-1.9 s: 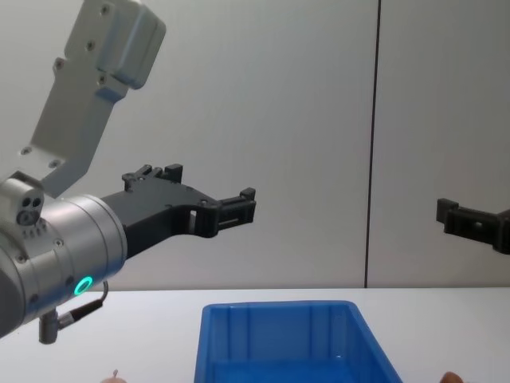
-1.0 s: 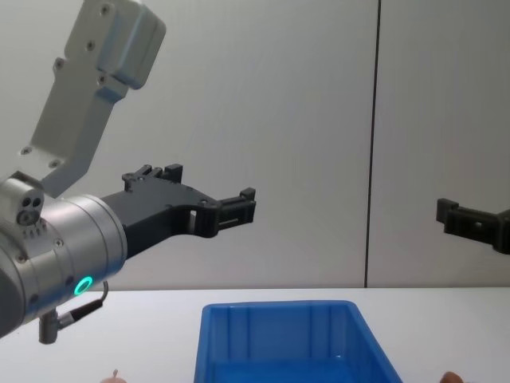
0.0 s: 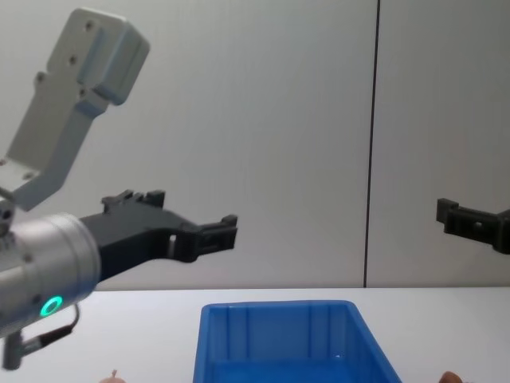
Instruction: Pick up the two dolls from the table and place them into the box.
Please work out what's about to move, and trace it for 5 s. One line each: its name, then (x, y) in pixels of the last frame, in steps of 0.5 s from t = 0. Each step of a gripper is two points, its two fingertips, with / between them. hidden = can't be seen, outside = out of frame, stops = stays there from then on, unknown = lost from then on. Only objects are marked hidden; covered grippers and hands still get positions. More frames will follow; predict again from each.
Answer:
pink toy pig: (110, 381) (110, 381) (110, 381) (110, 381) (110, 381) (110, 381) (110, 381) (110, 381) (117, 381) (124, 381) (130, 377)
left gripper: (158, 201)/(231, 230) (103, 273)/(178, 301) (46, 358)/(124, 381) outside outside outside outside outside outside outside outside

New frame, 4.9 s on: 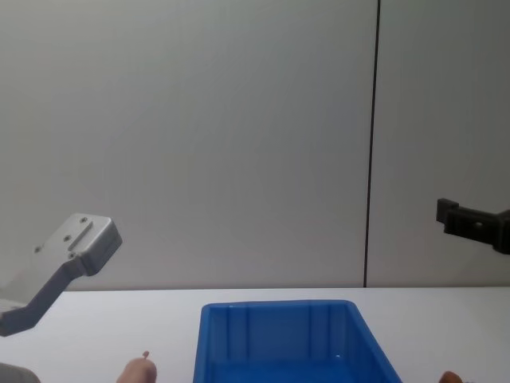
pink toy pig: (130, 381) (128, 355) (127, 286) (180, 260) (233, 235) (257, 288) (280, 341) (299, 381) stops
left gripper: outside (102, 381)/(129, 381) (100, 313)/(131, 321) (155, 288)/(182, 297) (210, 264)/(233, 273) (231, 261)/(266, 274) (252, 258)/(298, 276) (257, 249)/(314, 271) (201, 218)/(263, 240) (132, 199)/(201, 218) (80, 188)/(156, 207)
right gripper: (443, 211)/(508, 199) (443, 211)/(508, 199) (443, 211)/(508, 199) (443, 211)/(508, 199) (443, 211)/(508, 199) (443, 211)/(508, 199) (443, 211)/(508, 199) (443, 211)/(508, 199) (443, 211)/(508, 199) (463, 214)/(508, 202) outside

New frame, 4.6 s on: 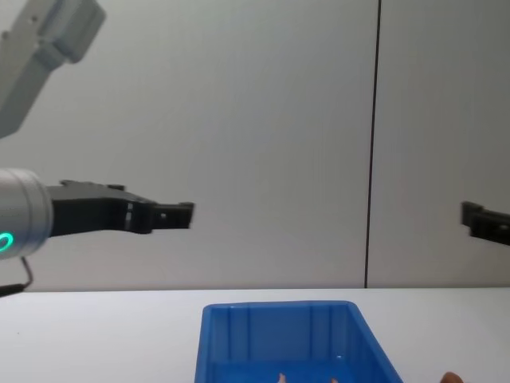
left gripper: (118, 195)/(188, 215) (71, 186)/(148, 205) (32, 178)/(115, 198) (26, 177)/(110, 196) (22, 176)/(106, 195) stops

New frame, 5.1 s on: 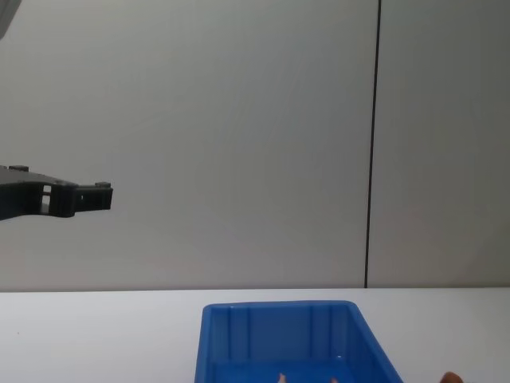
blue toy: hidden hidden (508, 381) (492, 294) (420, 216) (375, 211) (349, 253) hidden hidden hidden hidden
right gripper: outside outside (503, 381)/(508, 380) (465, 293)/(492, 289) (392, 214)/(418, 209) (346, 205)/(372, 199) (318, 244)/(344, 236) (296, 276)/(331, 264) (295, 283)/(345, 268) (335, 264)/(391, 254) (384, 267)/(456, 260)

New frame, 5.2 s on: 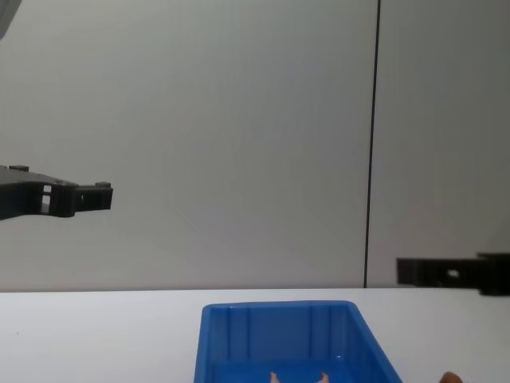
brown toy lion: (461, 381) (461, 381) (461, 381) (461, 381) (461, 381) (461, 381) (458, 381) (455, 379) (459, 337) (422, 251) (363, 232)
right gripper: (404, 271)/(483, 264) (465, 348)/(508, 342) (484, 381)/(508, 381) outside outside outside outside (451, 381)/(484, 381) (450, 359)/(483, 346) (410, 272)/(441, 260) (353, 252)/(382, 240)

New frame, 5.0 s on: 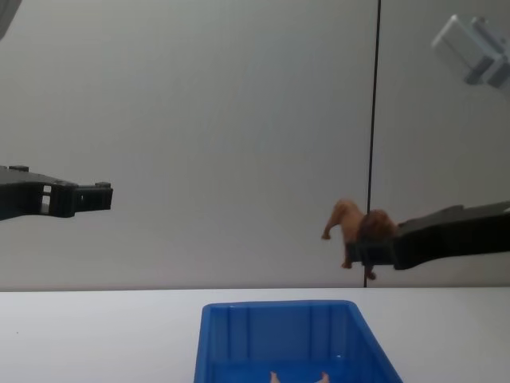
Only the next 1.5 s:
pink toy pig: (291, 381) (283, 381) (271, 380) (270, 377)
brown toy lion: (363, 232) (340, 301) (331, 369) hidden
right gripper: (353, 252)/(382, 240) (329, 293)/(362, 279) (317, 322)/(364, 304) (315, 325)/(367, 303)

